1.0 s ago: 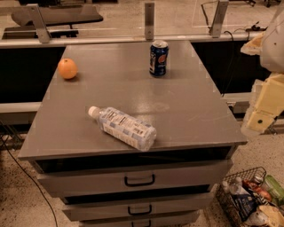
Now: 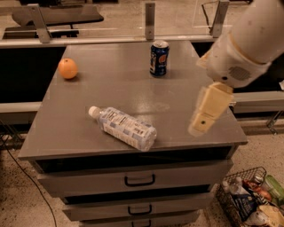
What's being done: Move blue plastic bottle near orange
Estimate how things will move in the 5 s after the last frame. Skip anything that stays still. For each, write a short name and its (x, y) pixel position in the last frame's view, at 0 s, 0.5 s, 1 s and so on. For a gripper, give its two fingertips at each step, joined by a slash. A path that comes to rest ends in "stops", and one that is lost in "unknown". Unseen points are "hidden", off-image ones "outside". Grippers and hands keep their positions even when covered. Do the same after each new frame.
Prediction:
clear plastic bottle with blue label: (124, 128) (124, 128) (124, 128) (124, 128) (125, 127) (128, 125) (138, 118) (148, 102) (138, 94) (125, 79) (113, 67)
robot gripper with yellow fingers: (194, 133)/(198, 63) (159, 131)/(170, 70) (136, 139)/(152, 83) (123, 145)/(142, 96) (122, 143)/(139, 107) (125, 139)/(140, 113) (137, 130)/(148, 110) (145, 114)/(156, 94) (135, 106)/(146, 87) (120, 89)/(130, 72) (107, 76)/(118, 62)

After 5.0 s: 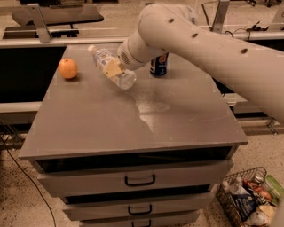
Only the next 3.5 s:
clear plastic bottle with blue label: (113, 67) (103, 65) (93, 64) (91, 66) (90, 69) stops
robot gripper with yellow fingers: (107, 76)/(118, 62) (97, 72)/(108, 59) (87, 71)/(98, 58) (85, 72)/(95, 60) (82, 74)/(93, 62) (75, 76)/(94, 52) (77, 75)/(98, 48) (88, 80)/(112, 49)

